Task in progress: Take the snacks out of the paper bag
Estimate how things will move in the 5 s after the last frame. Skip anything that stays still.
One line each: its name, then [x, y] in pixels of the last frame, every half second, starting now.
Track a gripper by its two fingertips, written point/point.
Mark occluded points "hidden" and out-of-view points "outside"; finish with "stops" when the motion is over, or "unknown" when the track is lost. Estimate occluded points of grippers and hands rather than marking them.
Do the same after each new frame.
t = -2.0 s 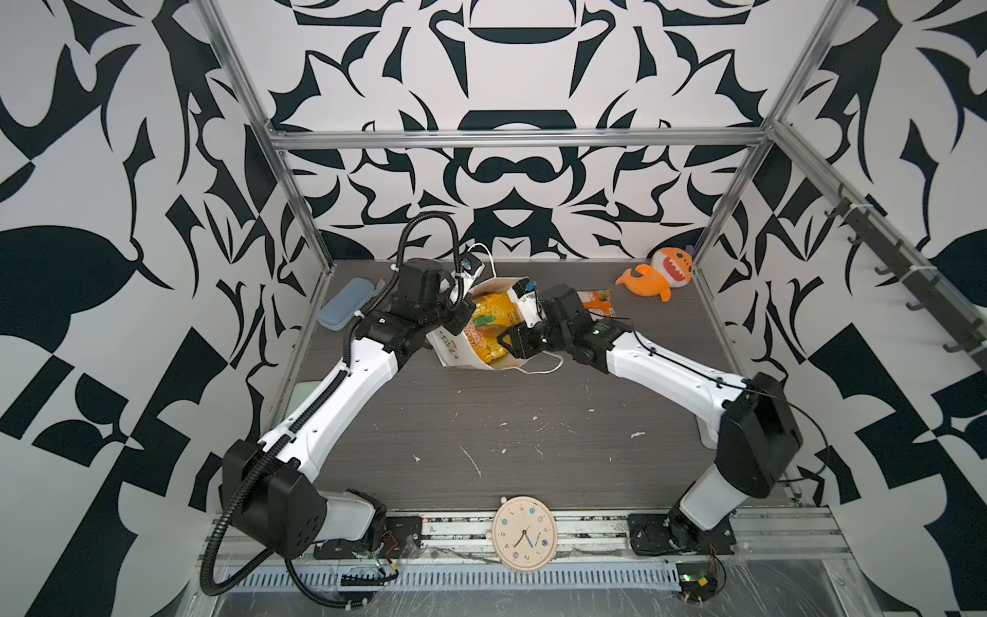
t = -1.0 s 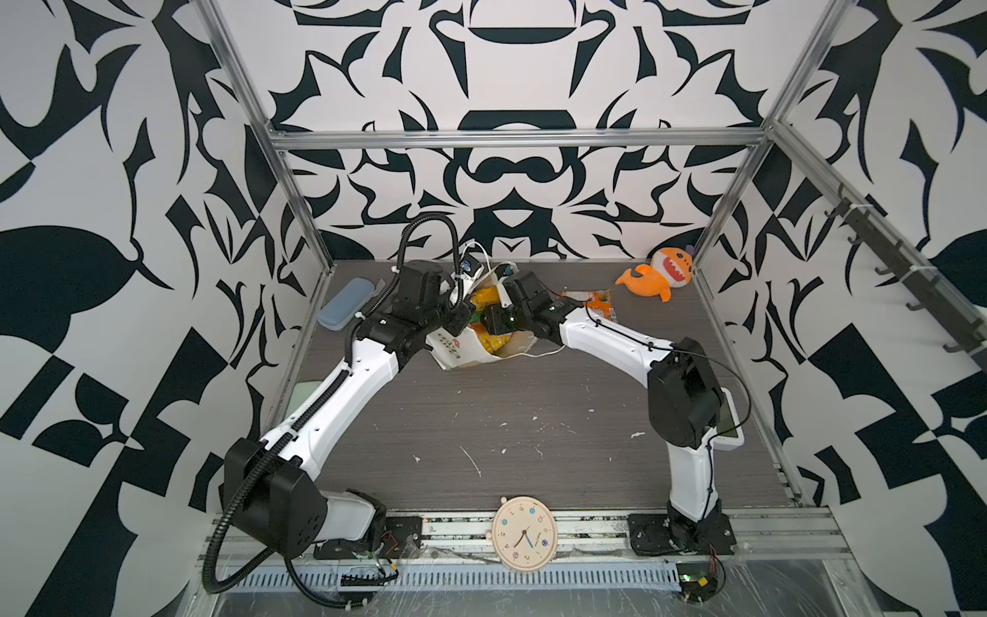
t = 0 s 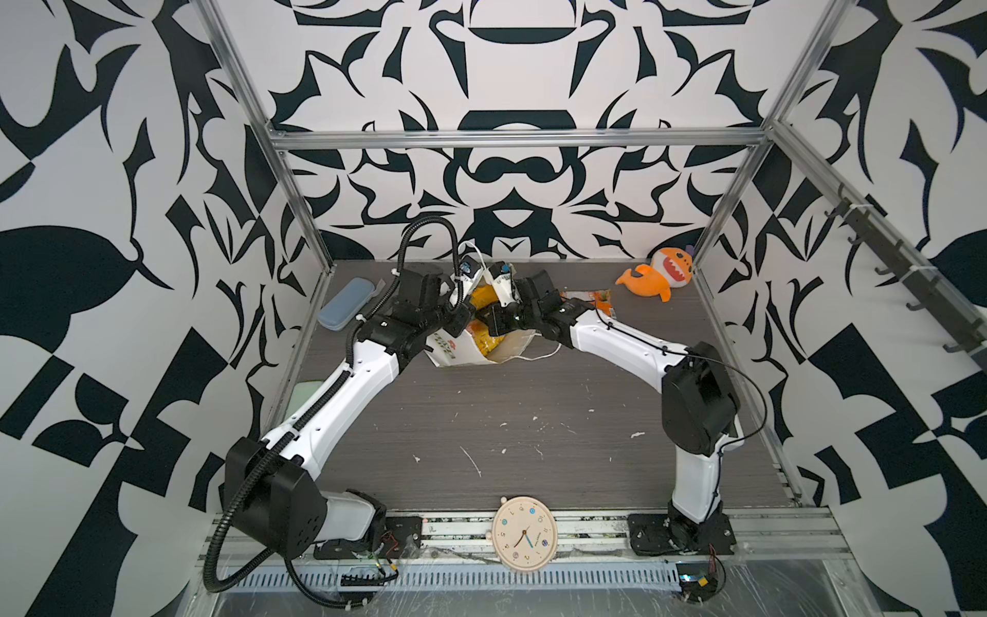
robot's right gripper: [478, 317]/[478, 317] [482, 308]/[499, 302] [471, 303]/[497, 299] [461, 297]/[493, 300] [470, 294]/[485, 298] [480, 297]/[480, 297] [486, 301]/[487, 302] [488, 293]/[488, 293] [480, 291]/[503, 295] [466, 285]/[499, 290] [465, 290]/[496, 294]

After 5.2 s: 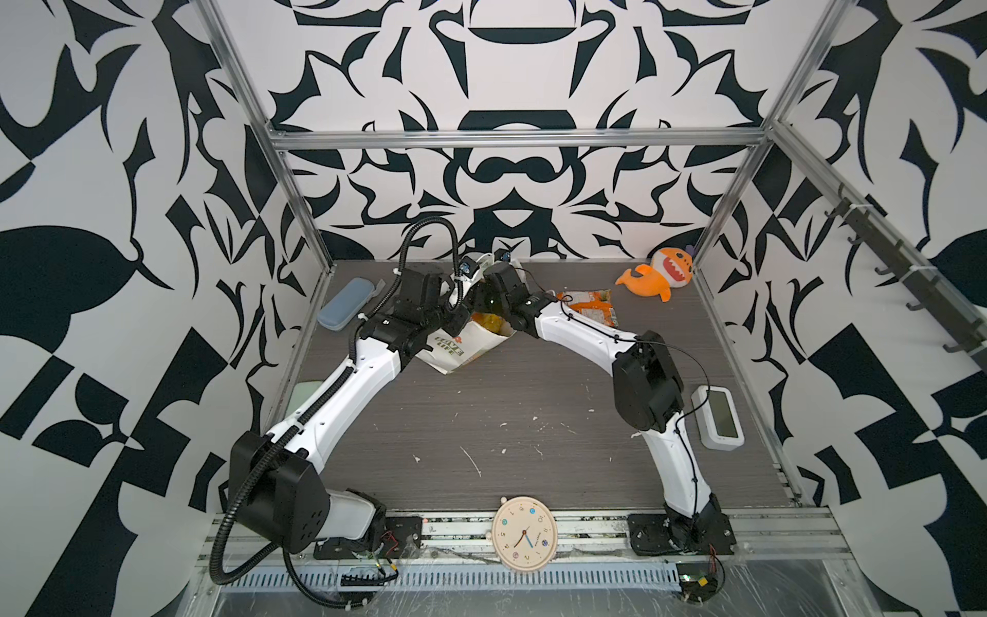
large yellow snack pouch: [486, 312] [486, 312] [486, 315] [488, 318] [491, 319] [492, 319] [488, 319] [487, 321] [492, 328] stops
robot's left gripper: [465, 297]/[467, 298] [466, 298]/[467, 299] [468, 298]/[469, 299] [470, 302]/[471, 303] [475, 304]/[476, 305] [477, 305]/[478, 306] [473, 307]/[475, 308] [473, 309]/[474, 310] stops
robot's right gripper: [465, 292]/[492, 296] [473, 294]/[475, 294] [473, 304]/[473, 304] [479, 302]/[479, 302] [484, 320]/[508, 314] [480, 325]/[513, 322] [477, 325]/[483, 325] [477, 325]/[477, 325] [492, 311]/[493, 311] [500, 311]/[511, 312] [503, 339]/[520, 343]

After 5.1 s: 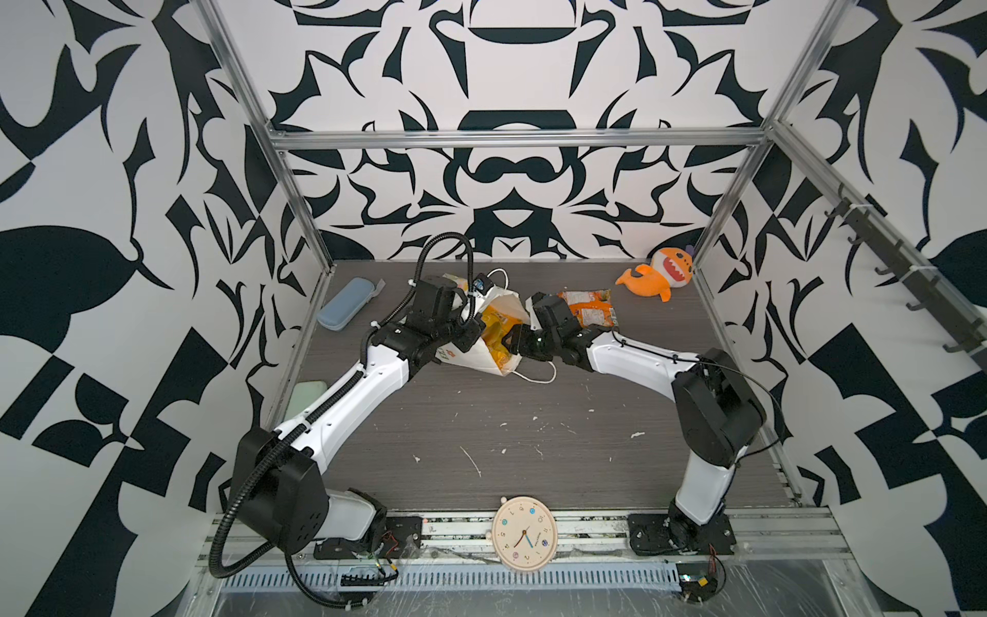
robot's right gripper: [503, 341]/[519, 346] [498, 342]/[503, 343] [498, 338]/[498, 338] [506, 322]/[506, 322] [520, 320]/[531, 324] [503, 344]/[519, 350] [492, 338]/[510, 348] [492, 336]/[510, 349] [497, 339]/[513, 355] [495, 336]/[510, 351] [493, 335]/[500, 344]

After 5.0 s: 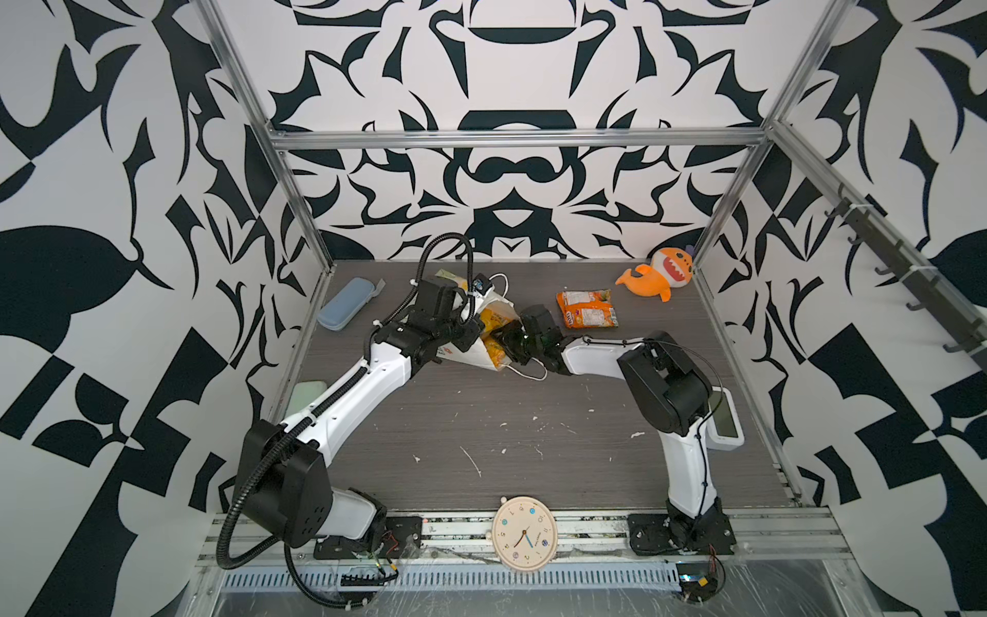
large yellow snack pouch: [492, 332] [494, 332] [506, 332] [558, 327] [612, 321] [650, 315] stops
robot's right gripper: [493, 335]/[500, 344] [493, 335]/[495, 338] [502, 336]/[503, 337] [540, 333]/[540, 333] [633, 320]/[633, 321] [669, 322]/[669, 323] [664, 311]/[665, 313] [652, 297]/[656, 311] [665, 286]/[673, 305] [643, 287]/[649, 294] [635, 303]/[640, 309]

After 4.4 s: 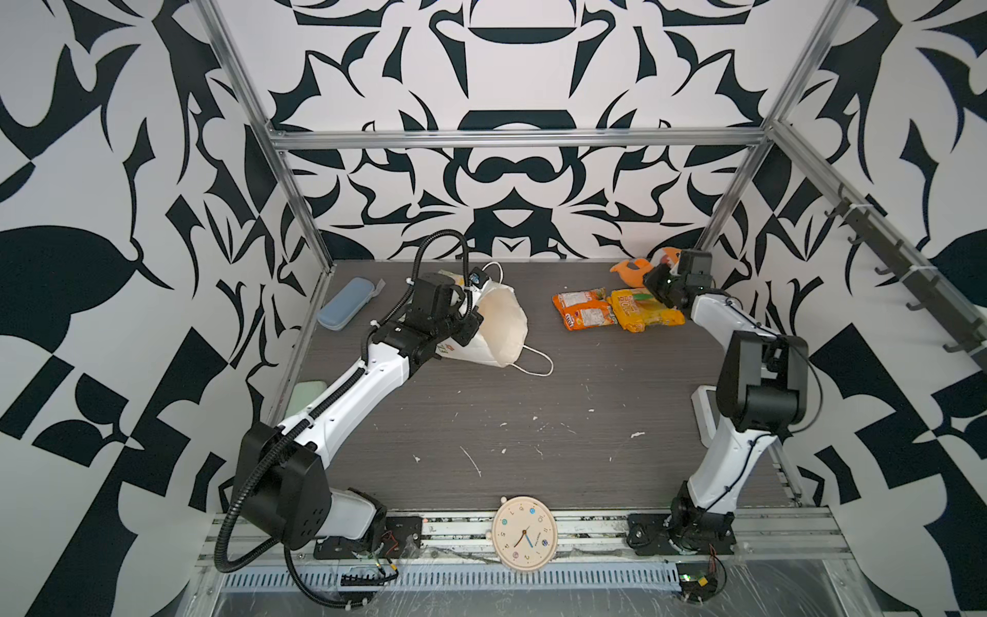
white paper bag: [480, 322] [480, 322] [482, 323] [483, 324] [483, 325] [485, 334] [487, 342] [485, 342] [482, 337] [478, 334] [475, 333]
robot's left gripper: [475, 307]/[477, 308] [475, 307]/[476, 308] [475, 307]/[476, 308] [476, 307]/[477, 308] [476, 307]/[477, 308] [476, 320]/[477, 321] stops
robot's right gripper: [645, 275]/[651, 281] [637, 305]/[642, 311] [581, 264]/[588, 266] [588, 288]/[595, 291] [594, 292]/[601, 294] [573, 277]/[579, 279] [520, 359]/[525, 357] [485, 328]/[499, 330] [473, 318]/[487, 329] [467, 307]/[479, 320] [458, 308]/[472, 321]

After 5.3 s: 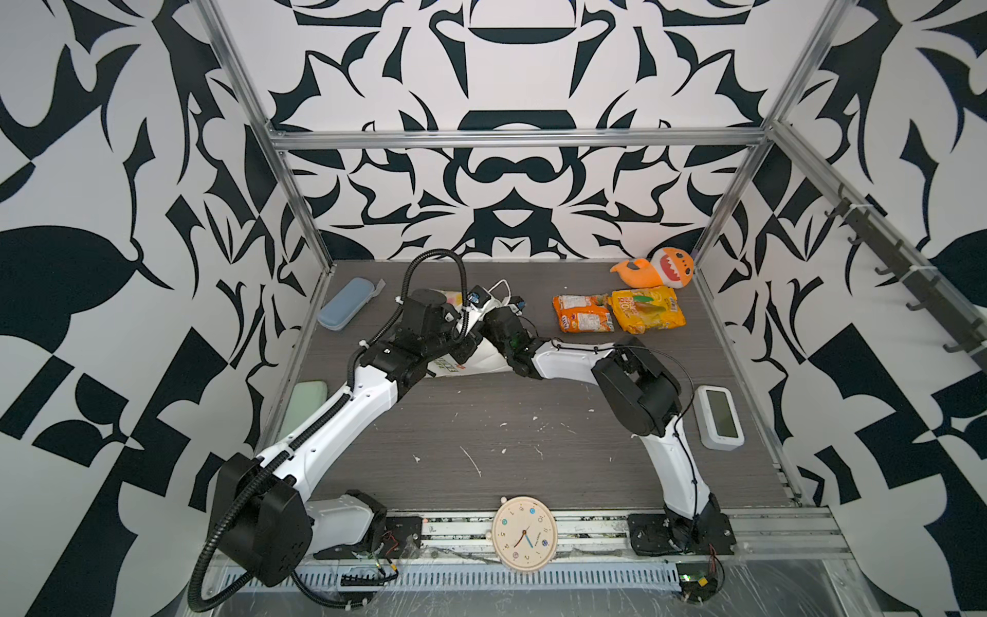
white paper bag: [475, 333] [478, 335] [483, 338] [477, 337] [473, 336] [476, 337] [479, 338] [480, 338] [486, 341] [496, 350] [493, 346]
robot's right gripper: [470, 323]/[476, 328] [492, 338]/[499, 342] [475, 332]/[497, 330] [466, 310]/[493, 310] [475, 318]/[482, 319] [489, 323]/[489, 323] [498, 330]/[499, 330] [500, 334]/[500, 333] [503, 348]/[504, 347] [511, 347]/[518, 338] [498, 340]/[521, 322]

